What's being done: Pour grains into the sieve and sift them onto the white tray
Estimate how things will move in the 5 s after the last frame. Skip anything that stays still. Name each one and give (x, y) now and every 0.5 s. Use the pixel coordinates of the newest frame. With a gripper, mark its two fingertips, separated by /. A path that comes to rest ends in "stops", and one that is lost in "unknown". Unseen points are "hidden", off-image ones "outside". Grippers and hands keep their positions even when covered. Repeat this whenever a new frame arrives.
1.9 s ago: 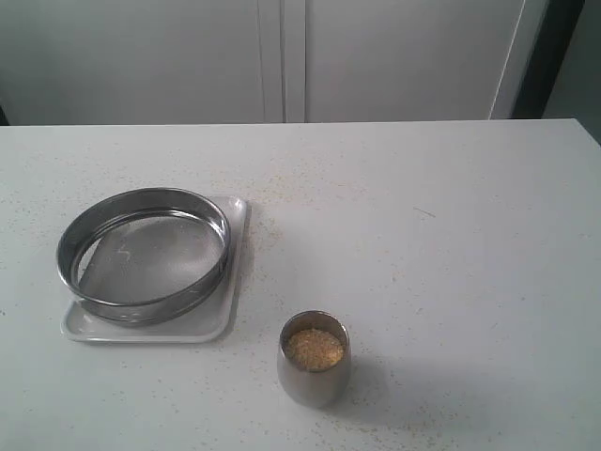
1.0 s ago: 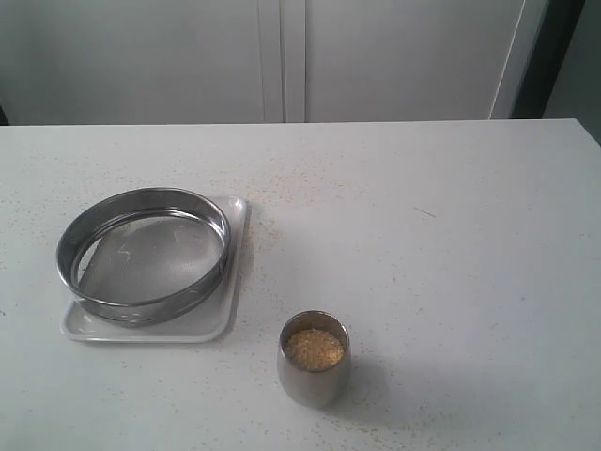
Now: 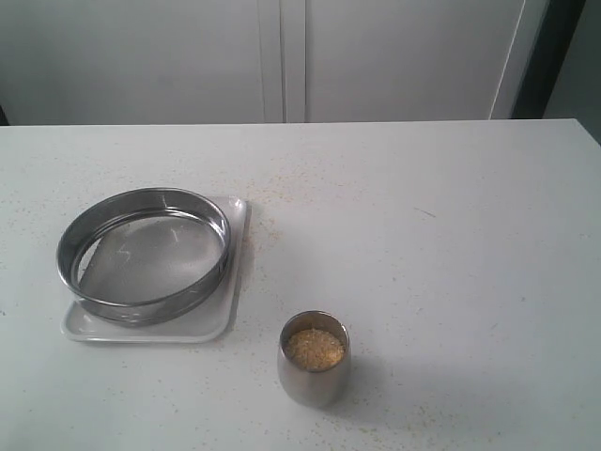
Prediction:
robot's right gripper: outside outside outside outside (495, 296)/(495, 295) (450, 335)/(450, 335) (403, 366)/(404, 366) (370, 398)/(396, 349) (359, 402)/(387, 333) (340, 414)/(373, 326) (315, 426)/(344, 336)

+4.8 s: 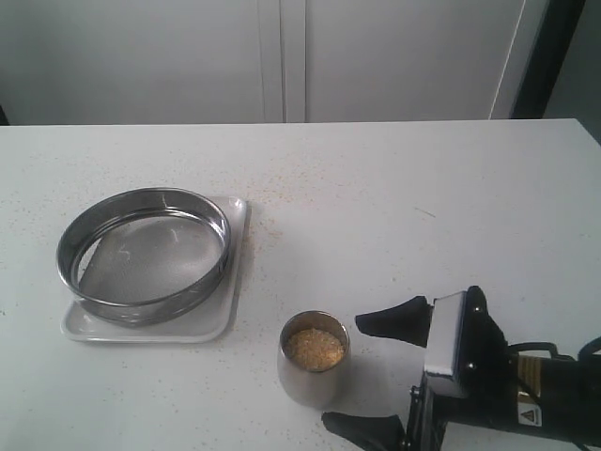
steel cup: (315, 359) (314, 358) (314, 356) (314, 355) (314, 353) (314, 351) (315, 348) (316, 345) (317, 343) (320, 326) (323, 277)
yellow and white grains: (315, 351) (314, 350) (314, 350) (314, 349) (314, 346) (314, 344) (315, 340) (316, 337) (317, 335) (320, 319) (323, 271)
robot's right gripper: (324, 415)/(355, 325) (302, 413)/(330, 328) (293, 391)/(323, 311) (282, 387)/(310, 306) (279, 381)/(304, 307) (278, 379)/(300, 305) (286, 390)/(307, 316) (288, 384)/(305, 321) (288, 384)/(305, 320) (289, 371)/(310, 312) (291, 315)/(321, 267)

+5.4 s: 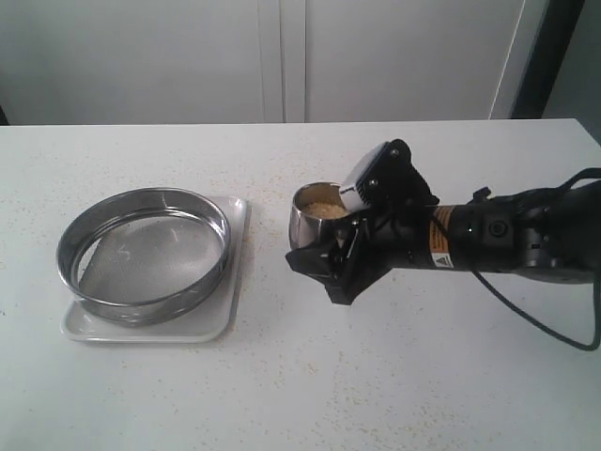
steel cup: (322, 225) (295, 175) (256, 146) (224, 139) (203, 150) (183, 162) (189, 170) (195, 172) (199, 171) (197, 168) (195, 167)
yellow and white grains: (323, 218) (297, 169) (258, 140) (233, 128) hidden hidden (185, 167) (186, 170) (187, 173) (182, 182) (177, 197)
robot's right gripper: (289, 257)/(324, 216) (260, 212)/(300, 173) (227, 181)/(272, 140) (187, 173)/(234, 129) (165, 181)/(211, 136) (176, 198)/(213, 147) (190, 200)/(213, 144) (204, 208)/(209, 150) (215, 195)/(208, 138) (215, 187)/(203, 130) (215, 188)/(196, 132)

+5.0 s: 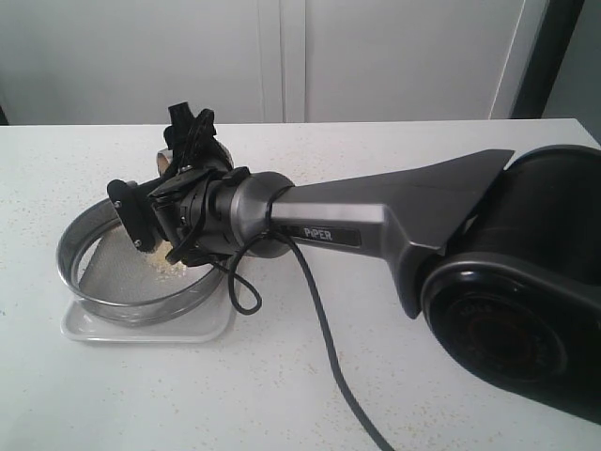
steel cup: (195, 167) (192, 166) (178, 160) (189, 169) (200, 179) (198, 175) (183, 179) (182, 176) (182, 175) (161, 183) (127, 193)
yellow and white grains: (177, 197) (168, 235) (158, 263) (157, 264) (156, 265) (160, 263) hidden hidden hidden (167, 260) (167, 260)
robot's right gripper: (215, 188)/(196, 132) (216, 184)/(189, 132) (202, 173)/(165, 124) (215, 186)/(174, 145) (224, 184)/(181, 144) (228, 176)/(179, 140) (208, 183)/(159, 144) (205, 180)/(158, 139) (203, 181)/(160, 137) (186, 204)/(160, 147) (145, 224)/(151, 159)

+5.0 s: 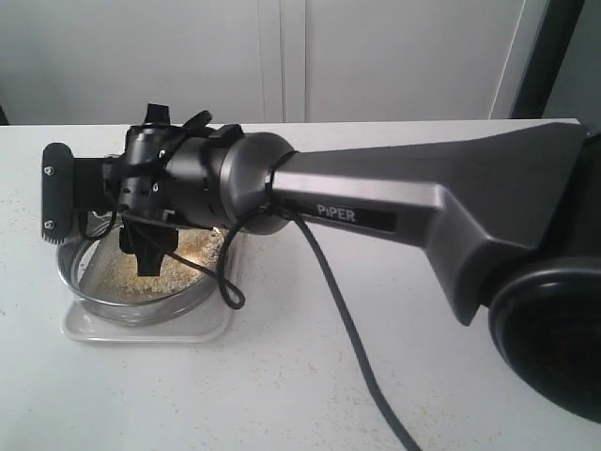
steel cup: (127, 193) (127, 193) (132, 183) (139, 172) (147, 166) (177, 154) (227, 138) (299, 169) (367, 187) (422, 193) (421, 203)
robot's right gripper: (145, 224)/(151, 159) (142, 247)/(162, 187) (129, 229)/(162, 179) (128, 211)/(167, 170) (125, 206)/(172, 173) (149, 174)/(206, 155) (198, 166)/(256, 144) (268, 203)/(323, 181) (357, 194)/(413, 184) (395, 198)/(450, 194) (386, 212)/(438, 205)

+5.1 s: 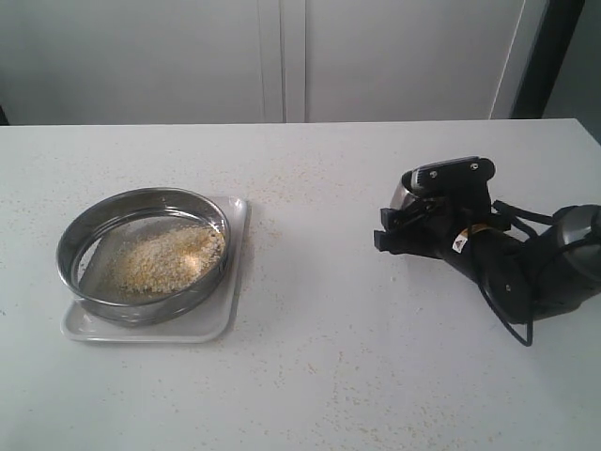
steel cup: (419, 206) (422, 212) (425, 216) stops
robot's right gripper: (385, 214)/(437, 207) (388, 220)/(440, 212) (392, 225)/(443, 218) (394, 225)/(445, 217) (391, 222)/(450, 214) (387, 215)/(455, 206) (390, 178)/(463, 168) (397, 147)/(471, 137) (437, 134)/(446, 132) (438, 155)/(438, 155) (452, 168)/(452, 168)

